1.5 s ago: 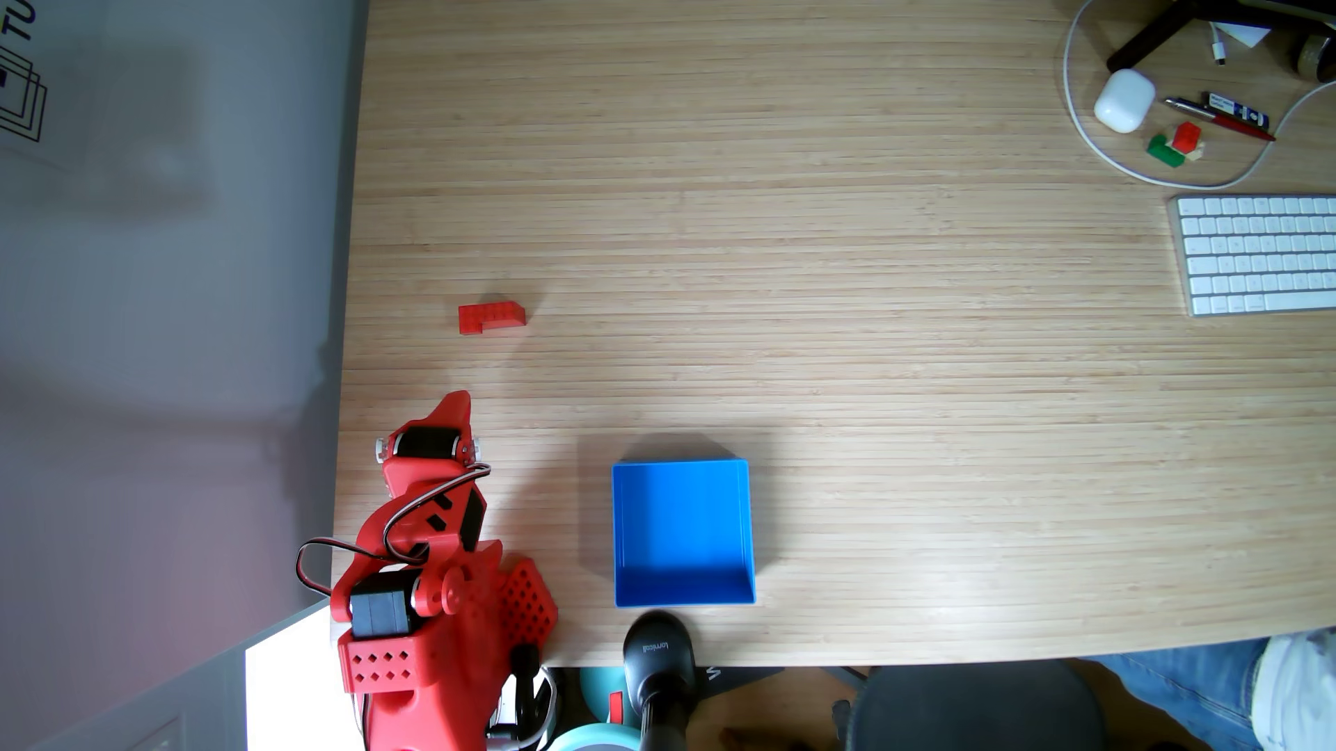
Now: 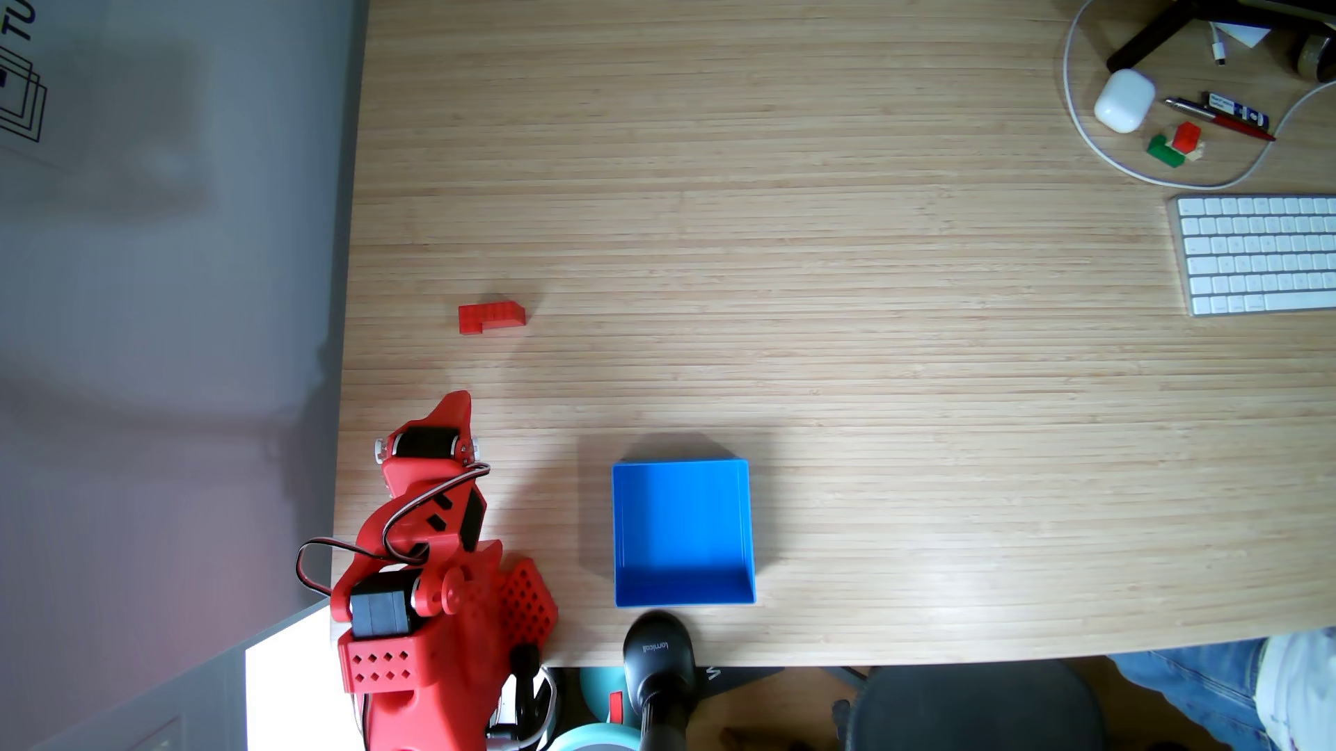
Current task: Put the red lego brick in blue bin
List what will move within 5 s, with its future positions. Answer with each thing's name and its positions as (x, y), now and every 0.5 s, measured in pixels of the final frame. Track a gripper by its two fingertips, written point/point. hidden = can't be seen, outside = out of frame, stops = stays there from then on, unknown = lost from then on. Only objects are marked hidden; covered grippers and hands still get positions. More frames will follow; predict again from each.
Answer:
red robot gripper: (461, 392)/(463, 401) (465, 376)/(466, 385) (468, 360)/(468, 370) (472, 344)/(470, 355) (500, 275)/(477, 329) (500, 284)/(481, 338) (496, 307)/(487, 335) (506, 324)/(497, 345) (543, 362)/(532, 383) (586, 406)/(574, 427) (636, 476)/(620, 495)

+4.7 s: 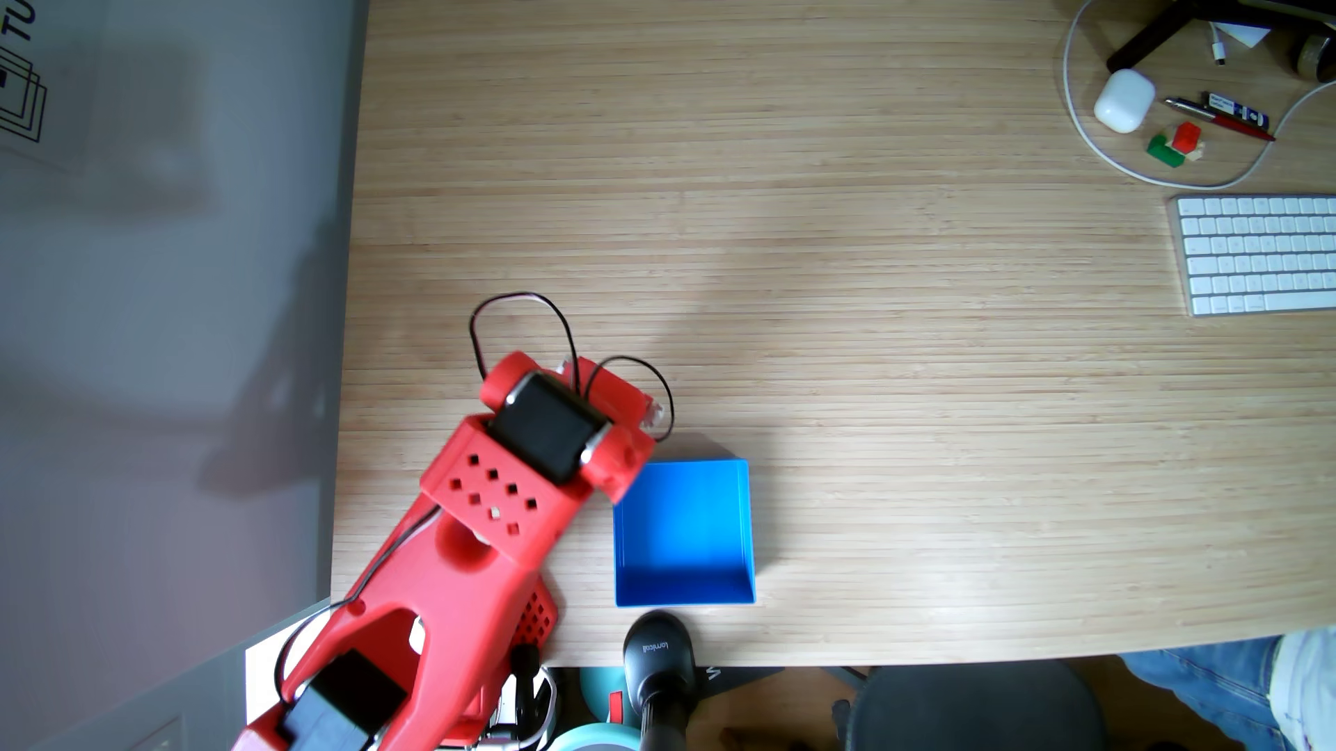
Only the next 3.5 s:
red robot gripper: (603, 423)/(591, 444) (655, 508)/(637, 525) (659, 520)/(642, 537) (661, 511)/(628, 538) (668, 510)/(630, 541) (634, 474)/(600, 508) (527, 412)/(505, 449) (453, 401)/(442, 436)

